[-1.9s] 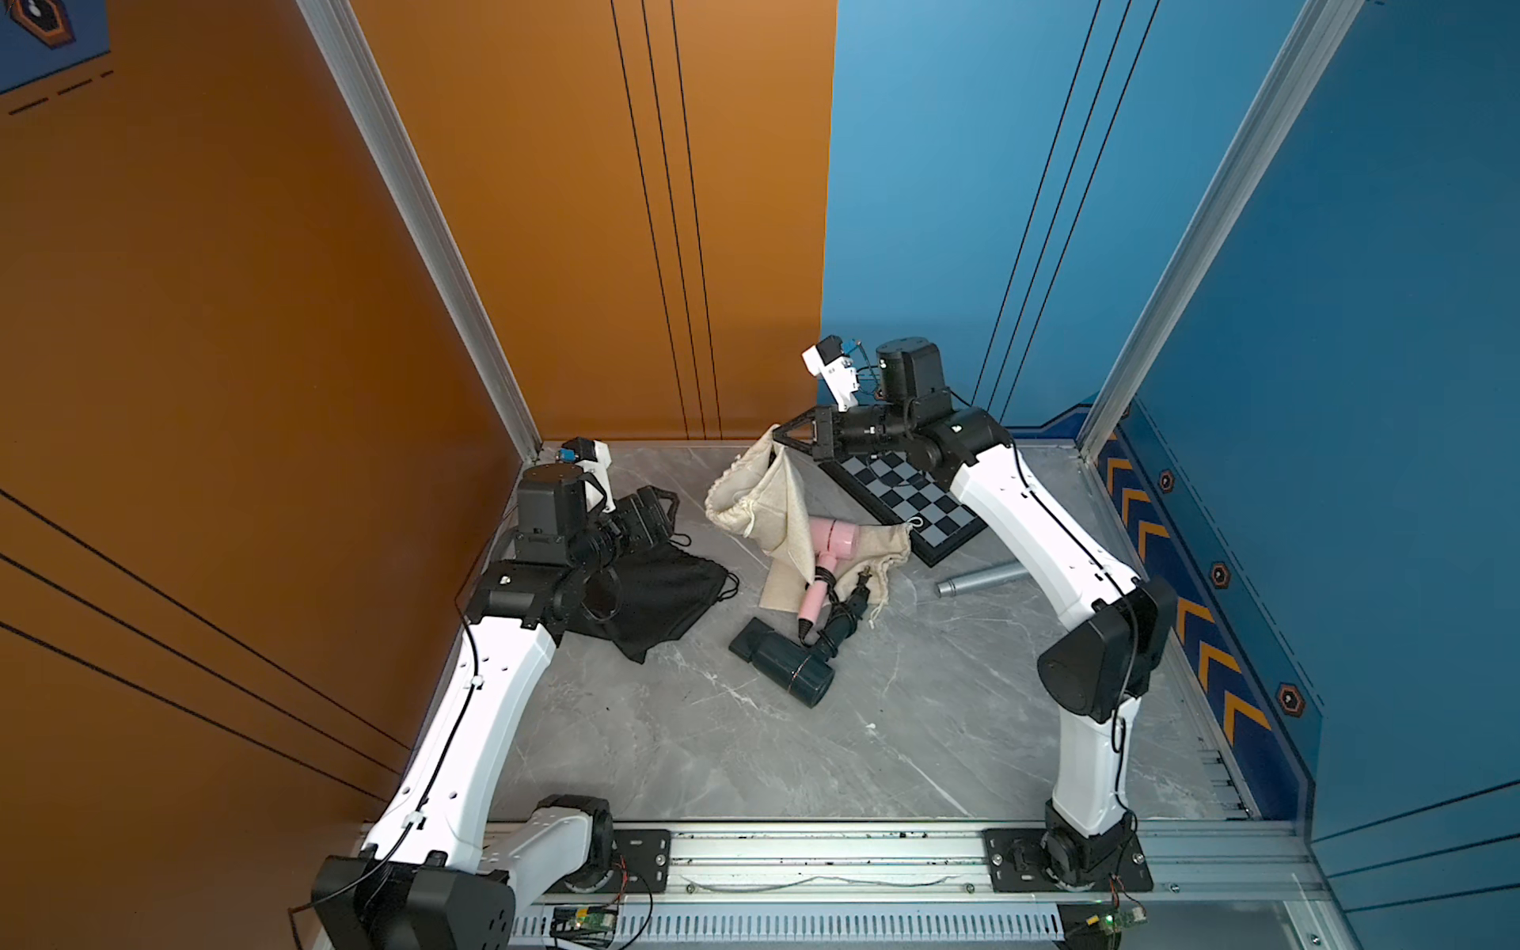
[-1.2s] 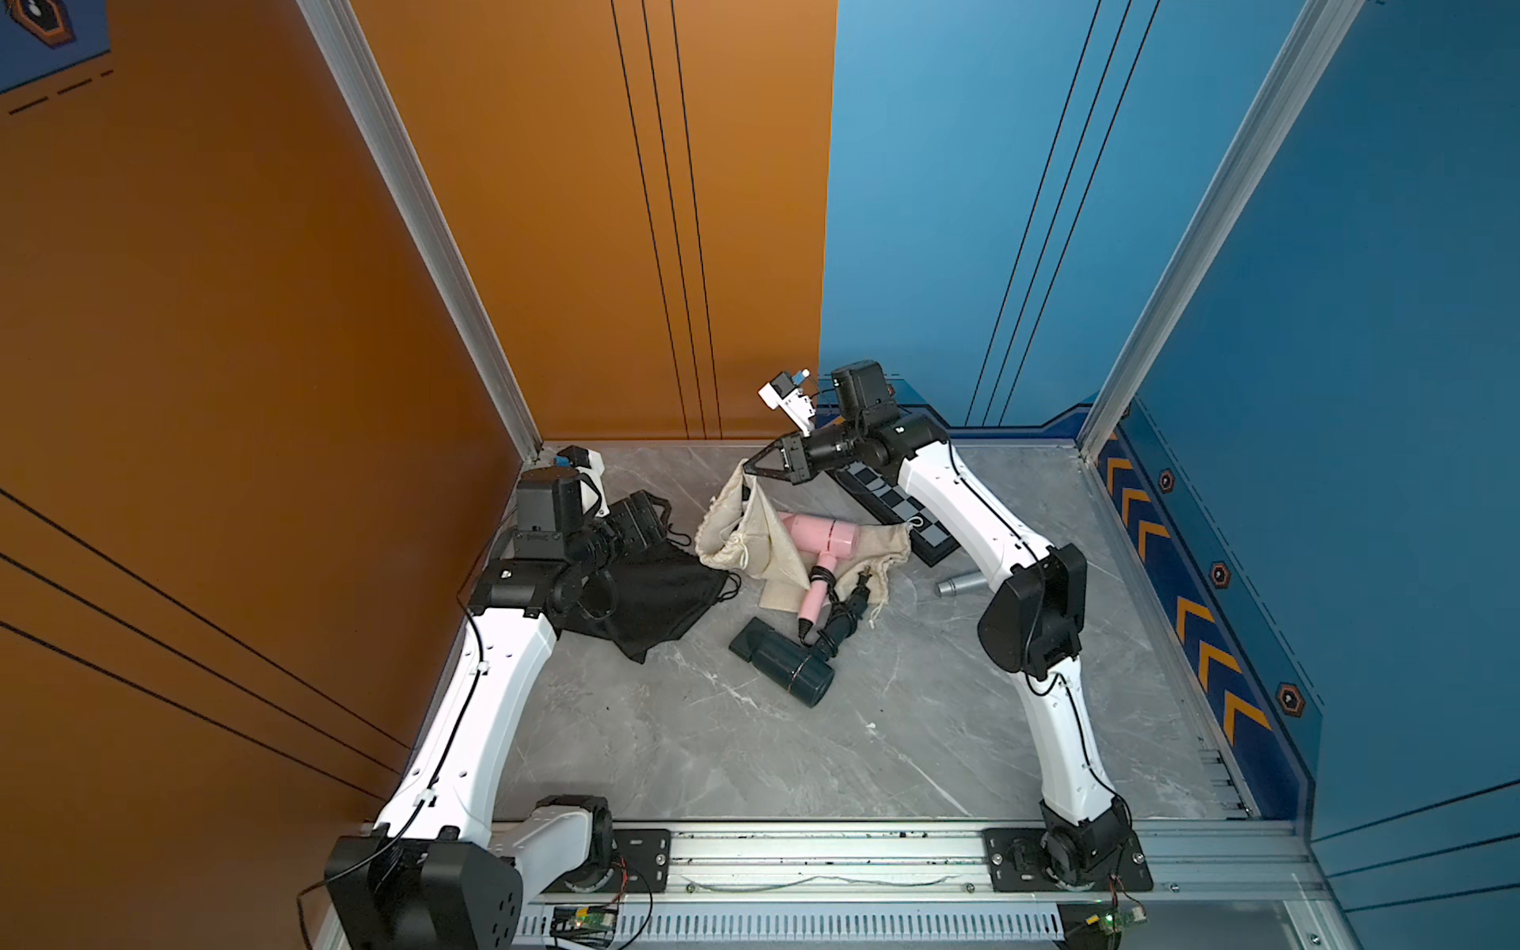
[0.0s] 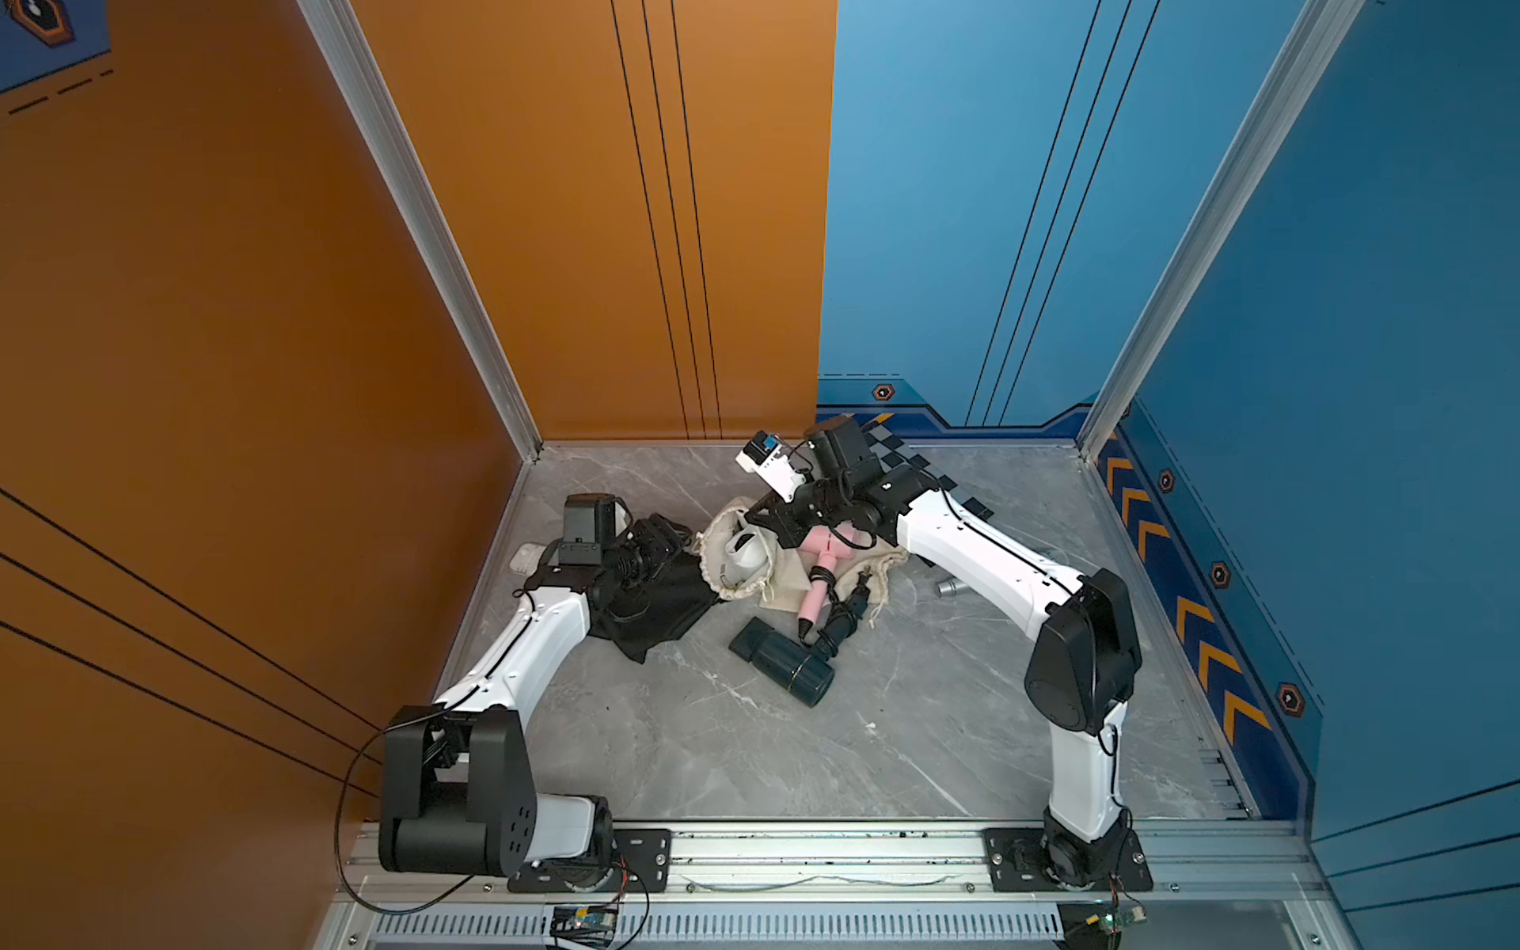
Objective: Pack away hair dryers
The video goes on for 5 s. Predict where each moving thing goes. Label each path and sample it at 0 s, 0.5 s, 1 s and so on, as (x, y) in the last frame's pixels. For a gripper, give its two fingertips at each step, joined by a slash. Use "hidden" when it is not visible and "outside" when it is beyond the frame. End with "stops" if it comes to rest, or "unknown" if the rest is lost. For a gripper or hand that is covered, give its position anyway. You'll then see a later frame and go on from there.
robot's left gripper: (669, 562)/(690, 531) (688, 544)/(698, 512) (684, 548)/(695, 516) (688, 564)/(695, 529) (695, 556)/(698, 521) (697, 542)/(698, 508) (692, 526)/(692, 505) (692, 542)/(693, 519) (698, 544)/(696, 519) (704, 540)/(702, 520) (696, 505)/(696, 505)

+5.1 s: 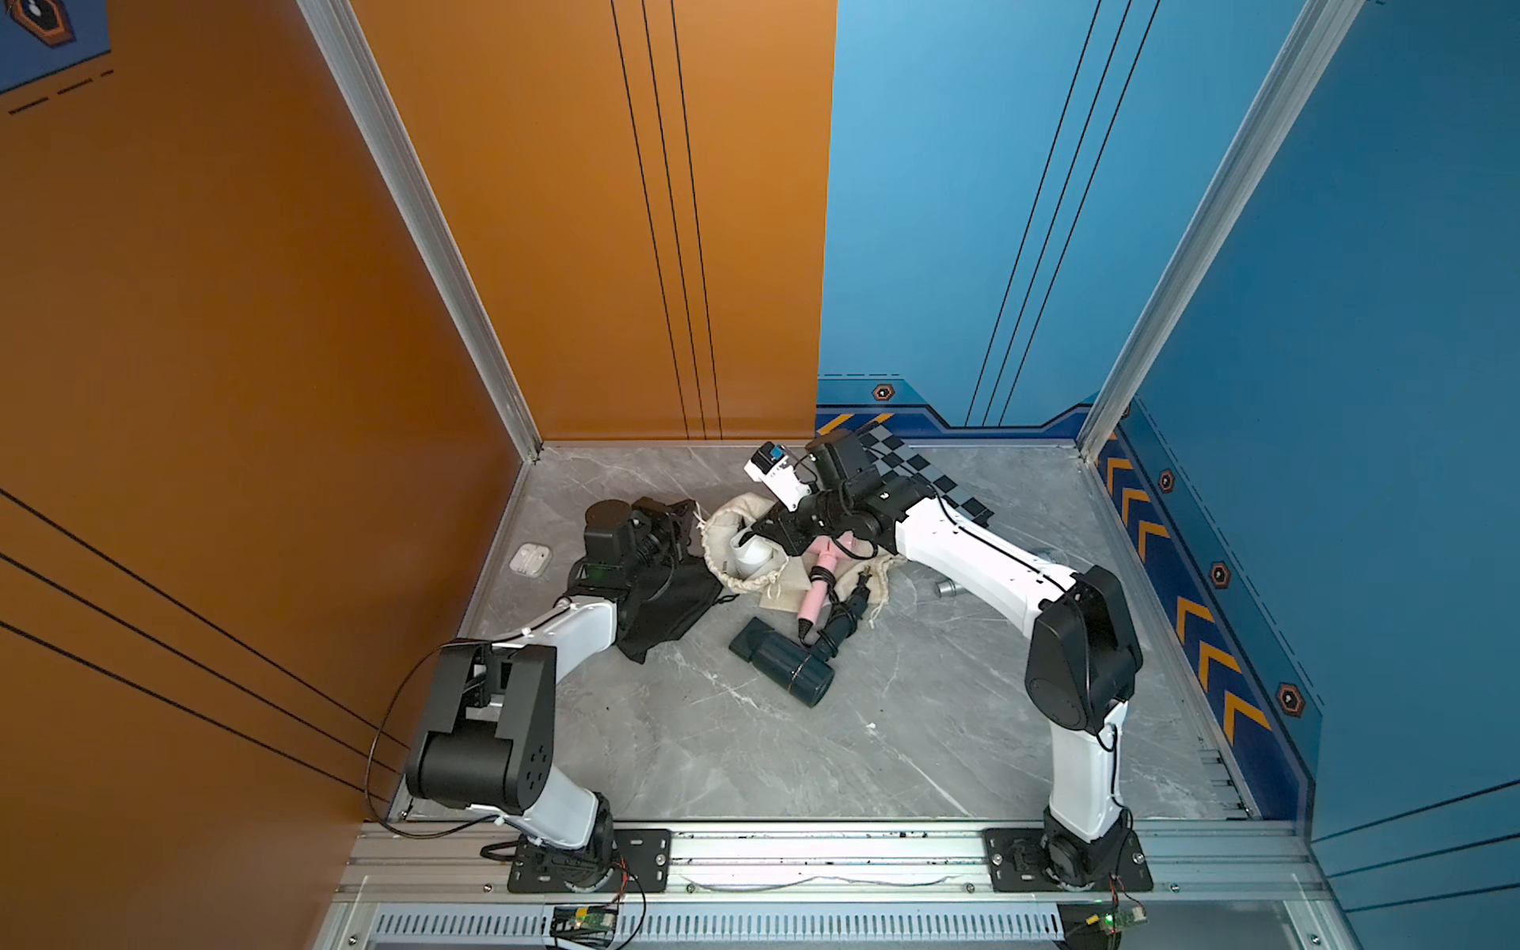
cream drawstring bag: (751, 546) (751, 541) (751, 537) (751, 537) (751, 537) (751, 537) (758, 534) (767, 530) (775, 526) (823, 520) (897, 511)
robot's left gripper: (694, 503)/(694, 502) (696, 485)/(696, 484) (702, 487)/(702, 486) (705, 484)/(705, 483) (705, 483)/(705, 483) (705, 483)/(705, 483) (674, 467)/(674, 466) (622, 470)/(623, 470) (589, 471)/(589, 471) (642, 452)/(642, 451) (777, 388)/(777, 388)
robot's right gripper: (753, 530)/(757, 526) (749, 528)/(776, 509) (796, 548)/(824, 532) (776, 591)/(796, 581) (773, 567)/(784, 563) (771, 560)/(772, 560) (825, 532)/(826, 532) (917, 503)/(918, 503) (952, 481)/(952, 481) (1008, 433)/(1009, 433) (1104, 391)/(1105, 391)

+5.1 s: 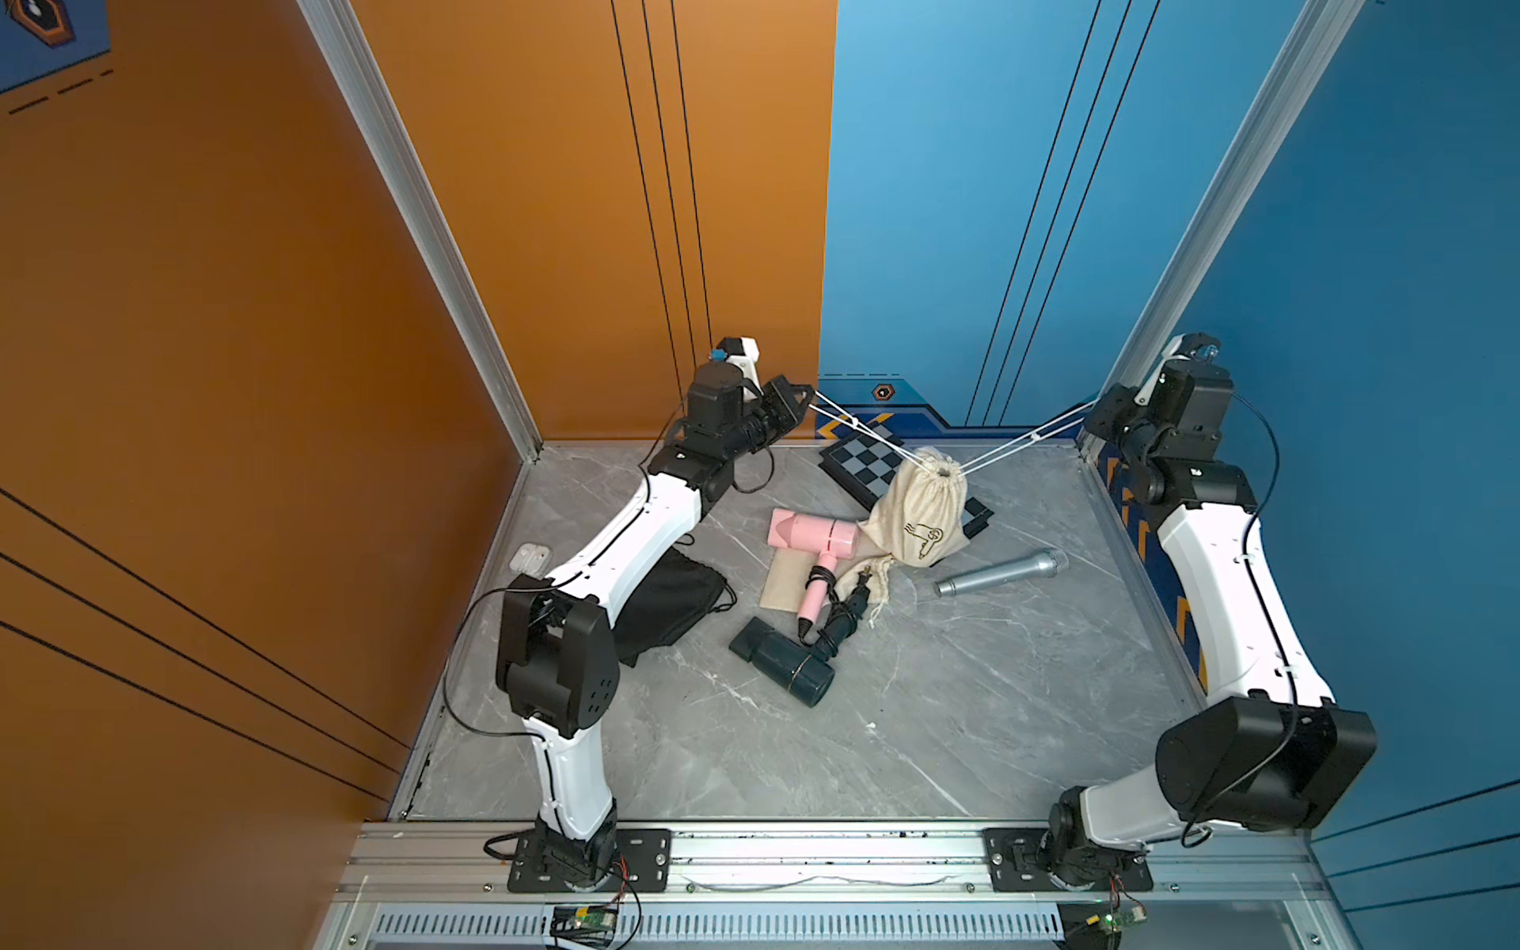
cream drawstring bag: (917, 508) (1003, 491) (1012, 482) (1025, 483) (1030, 488) (1034, 493) (1038, 495) (1038, 488) stops
robot's left gripper: (811, 388)/(812, 388) (905, 344)/(906, 344) (938, 380)/(939, 380) (961, 394)/(962, 394) (963, 399)/(964, 399) (954, 403)/(954, 403) (949, 427)/(970, 421) (903, 399)/(929, 392) (764, 451)/(800, 446) (667, 537)/(722, 526) (687, 604)/(738, 580)
robot's right gripper: (1118, 396)/(1118, 396) (1192, 369)/(1193, 370) (1212, 364)/(1213, 365) (1243, 360)/(1244, 361) (1238, 368)/(1238, 368) (1210, 388)/(1211, 389) (1202, 395)/(1227, 415) (1171, 376)/(1216, 404) (905, 445)/(948, 448) (821, 550)/(865, 543) (837, 593)/(887, 604)

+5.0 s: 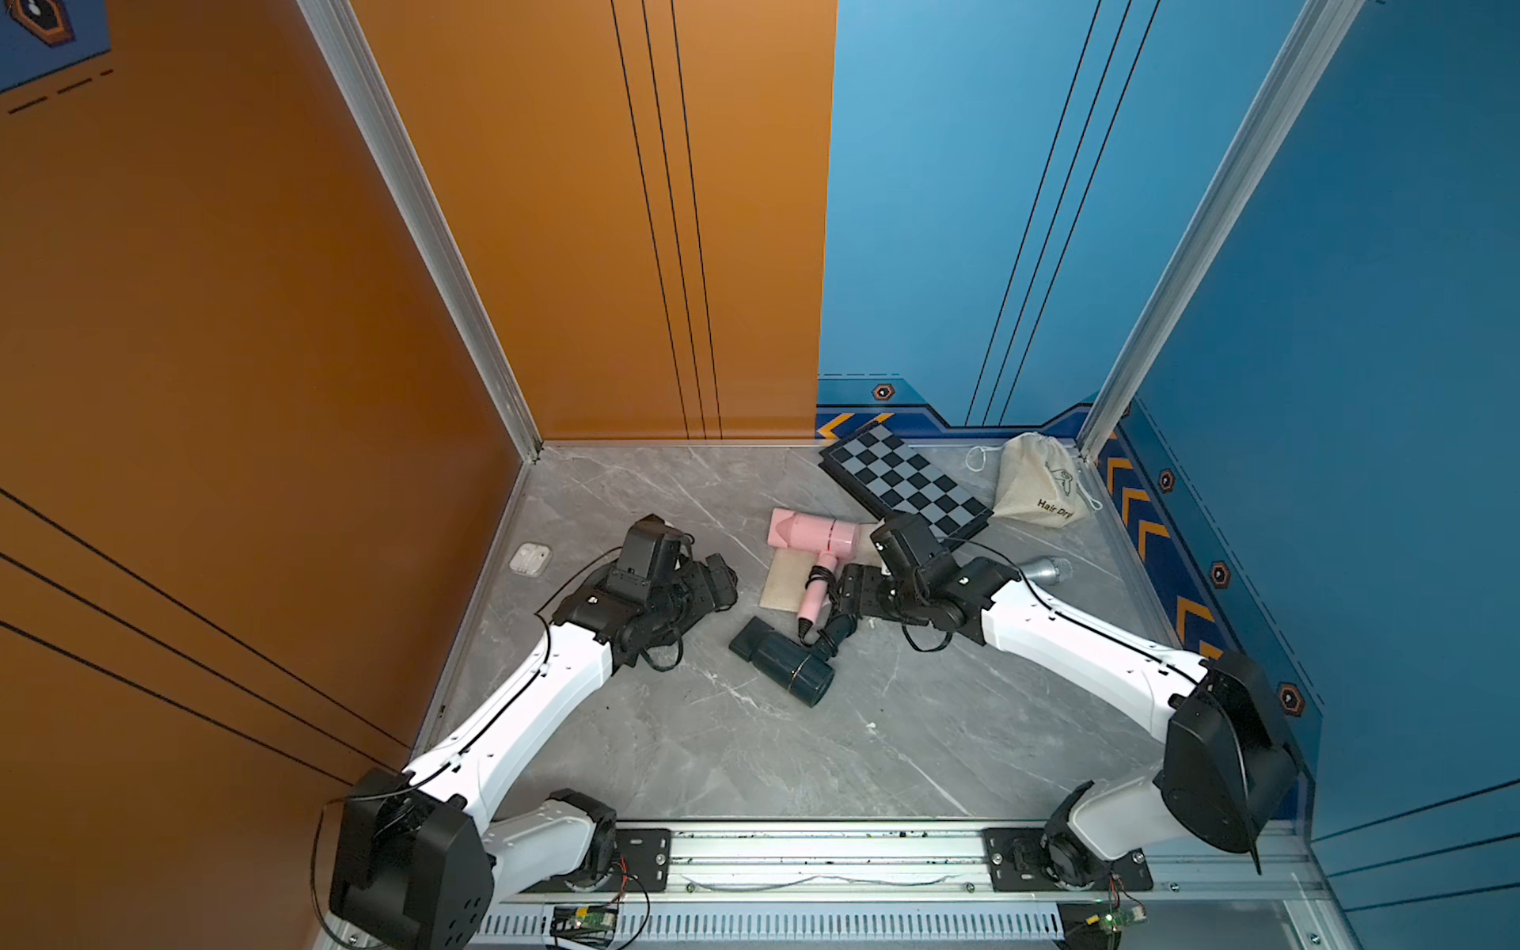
dark green hair dryer: (800, 648) (800, 648) (800, 648) (800, 648) (800, 648) (800, 648) (800, 648) (804, 649) (812, 656) (833, 663) (854, 643)
robot's left gripper: (684, 602)/(736, 578) (716, 619)/(769, 601) (767, 598)/(810, 653) (782, 609)/(768, 675) (788, 648)/(761, 708) (798, 636)/(775, 692) (798, 641)/(777, 691) (798, 646)/(782, 685) (801, 665)/(786, 707) (820, 672)/(813, 718) (844, 644)/(845, 691)
robot's right gripper: (836, 592)/(885, 601) (846, 599)/(889, 621) (910, 577)/(948, 606) (926, 560)/(965, 583) (916, 565)/(953, 587) (917, 561)/(953, 585) (916, 563)/(951, 587) (914, 561)/(948, 585) (914, 559)/(948, 582) (915, 552)/(949, 574) (905, 564)/(939, 583)

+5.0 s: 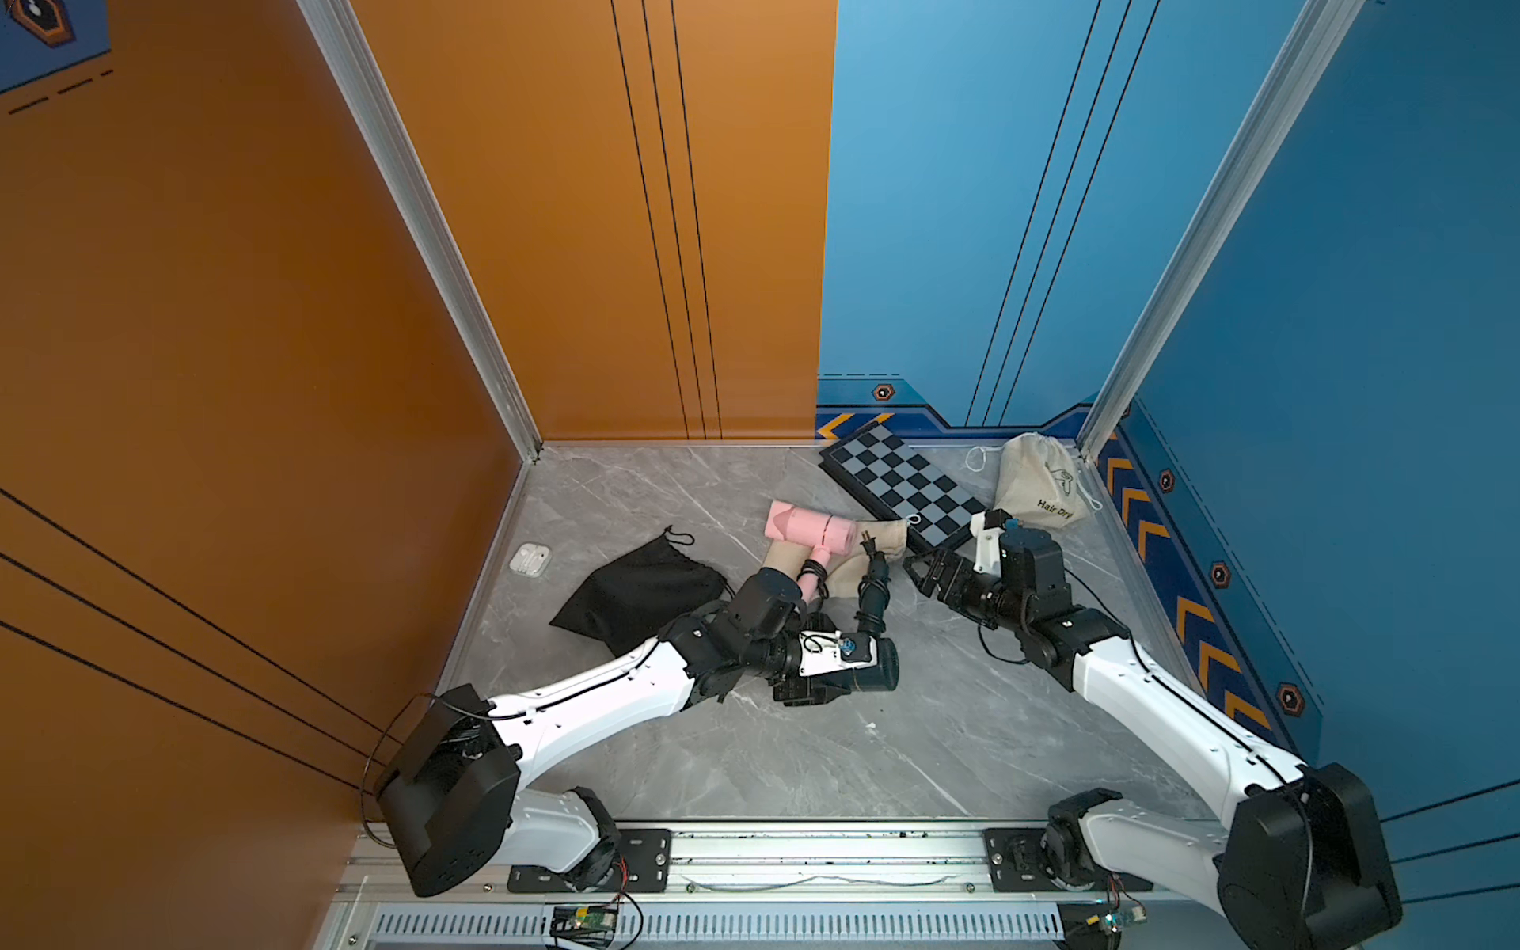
dark green hair dryer: (855, 641) (864, 629) (866, 628) (868, 619) (871, 601) (871, 591) (867, 589) (865, 582) (830, 556) (802, 534) (794, 534)
robot's left gripper: (845, 642)/(847, 690) (853, 634)/(856, 682) (857, 632)/(860, 679) (858, 621)/(861, 674) (862, 579)/(871, 638) (868, 566)/(879, 625) (881, 572)/(890, 621) (884, 568)/(894, 612) (841, 537)/(865, 574) (798, 498)/(832, 523) (796, 515)/(823, 539)
robot's right gripper: (904, 564)/(938, 583) (874, 559)/(894, 585) (854, 567)/(874, 589) (860, 568)/(871, 580) (876, 556)/(886, 572) (880, 551)/(889, 570) (882, 549)/(890, 568) (886, 545)/(894, 563) (882, 522)/(896, 558) (904, 538)/(935, 554) (884, 548)/(918, 526)

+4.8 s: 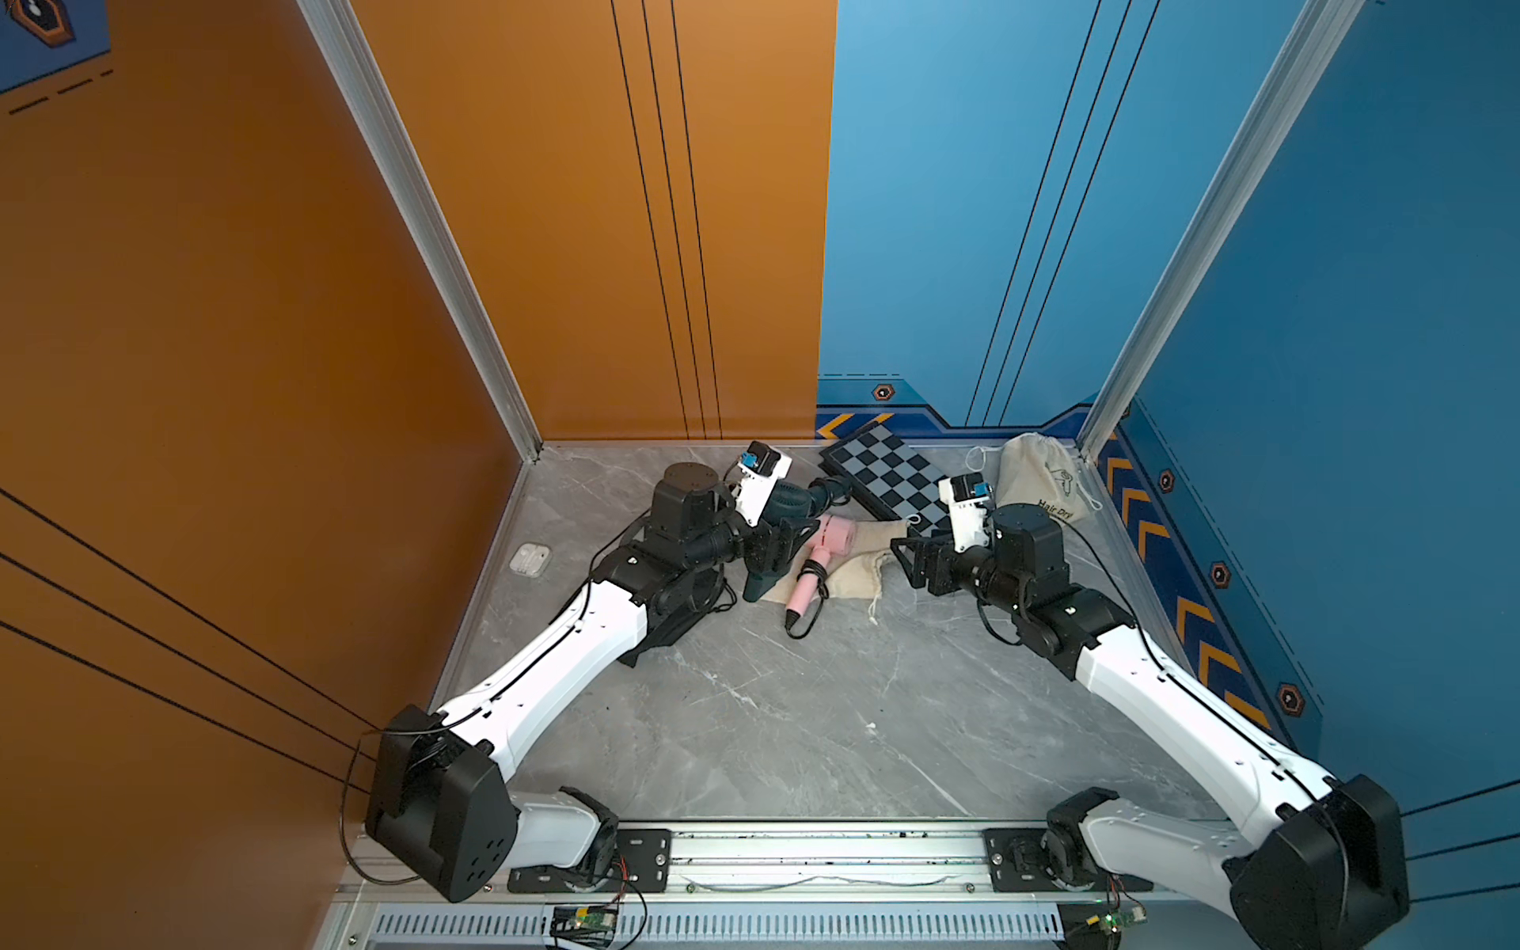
dark green hair dryer: (791, 525) (798, 544) (802, 542) (801, 541) (796, 533) (803, 510) (811, 495) (814, 498) stops
robot's left gripper: (788, 501)/(819, 525) (800, 519)/(825, 543) (811, 514)/(833, 539) (812, 522)/(833, 545) (809, 508)/(831, 532) (815, 476)/(839, 502) (820, 455)/(846, 484) (811, 461)/(838, 489) (814, 473)/(838, 497) (825, 478)/(847, 502) (814, 470)/(837, 493)
robot's right gripper: (892, 544)/(929, 536) (885, 543)/(913, 514) (873, 539)/(896, 502) (859, 544)/(879, 505) (850, 538)/(860, 517) (834, 522)/(851, 507) (810, 513)/(828, 509) (821, 504)/(855, 498) (868, 491)/(895, 490) (847, 509)/(871, 511) (832, 513)/(854, 519)

